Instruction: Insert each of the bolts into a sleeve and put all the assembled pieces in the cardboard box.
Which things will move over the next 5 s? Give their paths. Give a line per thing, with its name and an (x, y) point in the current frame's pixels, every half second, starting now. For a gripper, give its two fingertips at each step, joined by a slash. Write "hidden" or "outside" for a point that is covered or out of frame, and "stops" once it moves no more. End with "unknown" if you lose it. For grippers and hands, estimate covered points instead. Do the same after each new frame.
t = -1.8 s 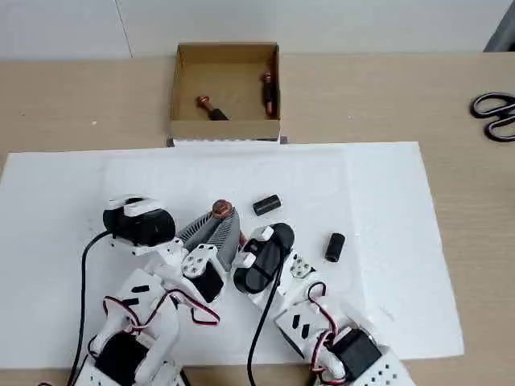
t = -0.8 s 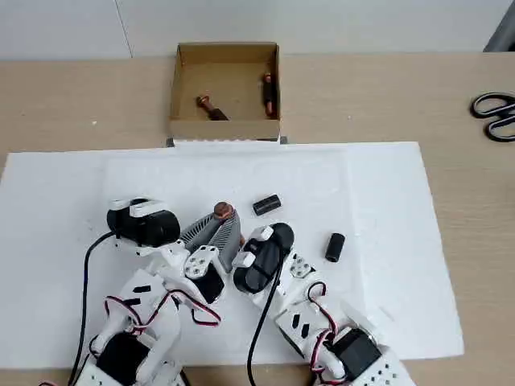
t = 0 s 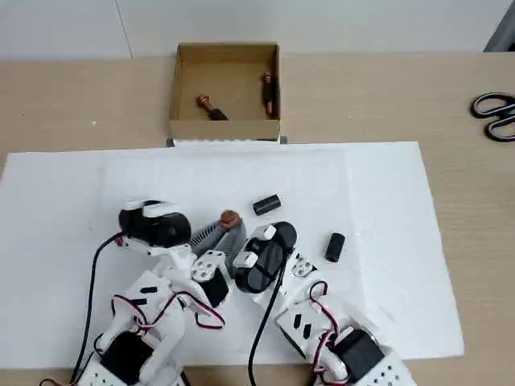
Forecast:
copper bolt: (238, 236) (244, 251) (246, 253) (248, 254) (249, 255) (254, 251) (263, 245) hidden hidden hidden hidden
black sleeve: hidden hidden hidden hidden hidden hidden hidden hidden (287, 157) (271, 121) (256, 84)
left gripper: (224, 220)/(241, 219) (230, 236)/(247, 237) (233, 237)/(249, 240) (231, 234)/(254, 252) (226, 229)/(254, 255) (201, 216)/(222, 231) (158, 209)/(168, 207) (127, 216)/(137, 214) (103, 221)/(111, 220) stops
right gripper: (245, 253)/(260, 242) (245, 253)/(260, 242) (246, 253)/(261, 242) (247, 253)/(261, 242) (247, 253)/(262, 242) (252, 251)/(267, 241) (262, 233)/(278, 223) (271, 195)/(289, 187) (275, 158)/(295, 151) (262, 123)/(279, 116) (248, 87)/(264, 81)

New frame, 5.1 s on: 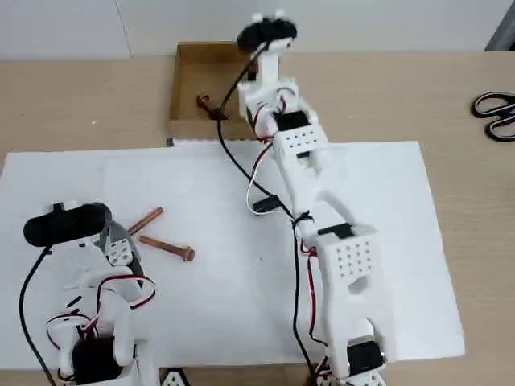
black sleeve: (253, 76) hidden (252, 111) hidden (252, 111) stops
black sleeve: hidden hidden hidden hidden hidden hidden (335, 247) (334, 247) (333, 246) (331, 245) (327, 237)
left gripper: (105, 217)/(113, 220) (106, 225)/(114, 228) (106, 227)/(114, 229) (103, 228)/(111, 230) (92, 231)/(100, 232) (92, 227)/(100, 228) (92, 223)/(100, 224) (94, 222)/(103, 223) (98, 221)/(106, 223) (101, 221)/(109, 223) (103, 220)/(111, 221)
right gripper: (245, 80)/(261, 74) (241, 88)/(265, 80) (251, 92)/(276, 87) (258, 130)/(283, 125) (273, 180)/(300, 173) (292, 206)/(321, 204) (311, 233)/(341, 235) (316, 240)/(345, 244) (318, 243)/(345, 247) (319, 244)/(343, 249) (318, 237)/(337, 241)

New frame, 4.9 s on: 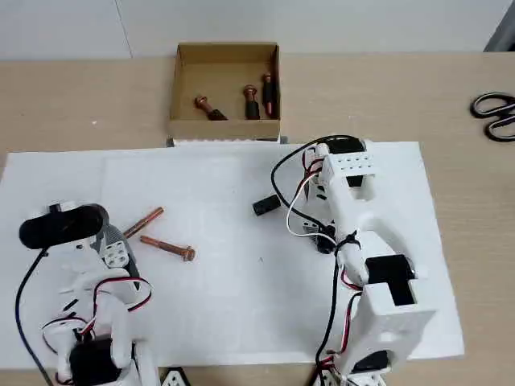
black sleeve: (327, 240) (330, 224) (342, 232) (349, 237) (349, 235) (348, 231) (357, 230) (366, 231) stops
left gripper: (102, 222)/(110, 224) (107, 214)/(116, 213) (113, 199)/(122, 197) (125, 190)/(134, 192) (132, 190)/(138, 197) (130, 190)/(137, 200) (132, 200)/(135, 222) (151, 213)/(151, 240) (164, 227)/(163, 254) (168, 235)/(166, 258) (170, 239)/(168, 258)
right gripper: (317, 240)/(336, 244) (320, 224)/(340, 228) (332, 232)/(352, 236) (340, 236)/(359, 241) (339, 234)/(359, 239) (339, 231)/(358, 235) (347, 229)/(366, 234) (356, 230)/(376, 235) stops

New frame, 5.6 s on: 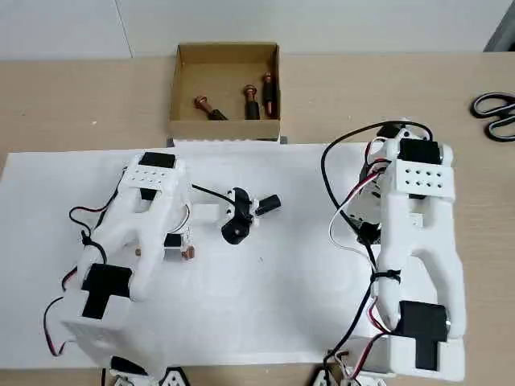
copper bolt: (166, 253) (166, 234) hidden (180, 126) (157, 144) (154, 164) (178, 193) (200, 209) (212, 214) (224, 218) (227, 220)
black sleeve: (369, 231) (373, 226) (378, 231) hidden (345, 224) (330, 219) (297, 226) (274, 235) (261, 237) (249, 240) (249, 240)
left gripper: (173, 247)/(172, 258) (174, 228)/(173, 240) (183, 158)/(190, 167) (178, 113)/(194, 119) (149, 125)/(168, 126) (140, 148)/(160, 144) (160, 181)/(181, 176) (180, 197)/(201, 192) (191, 201)/(212, 196) (203, 204)/(224, 199) (207, 207)/(228, 202)
right gripper: (360, 230)/(379, 235) (362, 225)/(382, 230) (369, 229)/(389, 233) (365, 224)/(385, 227) (343, 225)/(364, 226) (319, 222)/(340, 218) (287, 231)/(306, 222) (266, 240)/(283, 228) (254, 243)/(270, 231) (241, 247)/(257, 233) (241, 248)/(257, 234)

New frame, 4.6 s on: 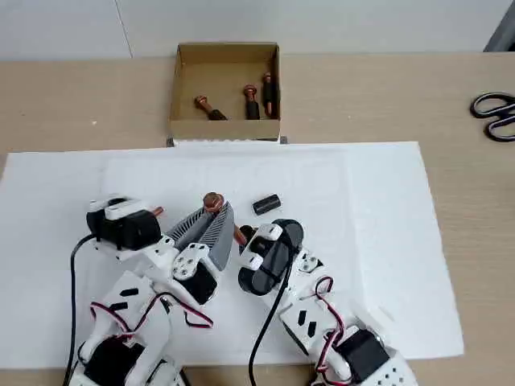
copper bolt: (227, 220) (227, 220) (227, 217) (225, 216) (226, 221) (230, 233) (236, 247) (239, 251) (242, 250) stops
left gripper: (207, 207)/(228, 202) (207, 206)/(228, 201) (207, 202)/(228, 198) (205, 201)/(226, 197) (206, 206)/(227, 202) (212, 218)/(232, 216) (219, 232)/(239, 232) (223, 236)/(243, 236) (225, 236)/(249, 243) (219, 234)/(247, 245) (210, 230)/(243, 244)
right gripper: (241, 247)/(257, 233) (240, 249)/(256, 235) (235, 252)/(251, 239) (235, 251)/(251, 238) (235, 251)/(252, 238) (234, 252)/(251, 239) (234, 254)/(250, 242) (233, 254)/(249, 242) (236, 253)/(252, 241) stops

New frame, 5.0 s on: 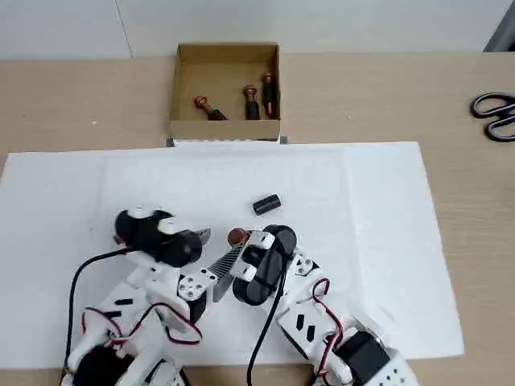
copper bolt: (252, 107) (252, 107) (252, 107) (252, 107) (252, 107) (252, 107) hidden (234, 110) stops
black sleeve: (252, 111) (252, 111) (252, 111) (252, 111) (252, 111) (252, 111) hidden (236, 113) stops
copper bolt: (244, 251) (260, 245) (310, 220) (293, 164) (276, 108) (260, 65) (253, 72) hidden (253, 86) stops
black sleeve: hidden hidden hidden hidden hidden (262, 68) (253, 76) hidden (253, 90) stops
left gripper: (210, 230)/(243, 244) (159, 208)/(171, 209) (99, 215)/(108, 216) (100, 216)/(109, 218) (102, 218)/(110, 220) (104, 219)/(112, 222) (107, 221)/(115, 224) (107, 221)/(115, 223) (105, 221)/(113, 222) stops
right gripper: (238, 255)/(254, 243) (253, 249)/(269, 238) (299, 227)/(319, 218) (283, 171)/(302, 163) (267, 115)/(285, 108) (253, 72)/(270, 65) (244, 81)/(262, 74) (245, 88)/(270, 80) (265, 96)/(290, 91) (275, 119)/(293, 111) (278, 153)/(283, 137)

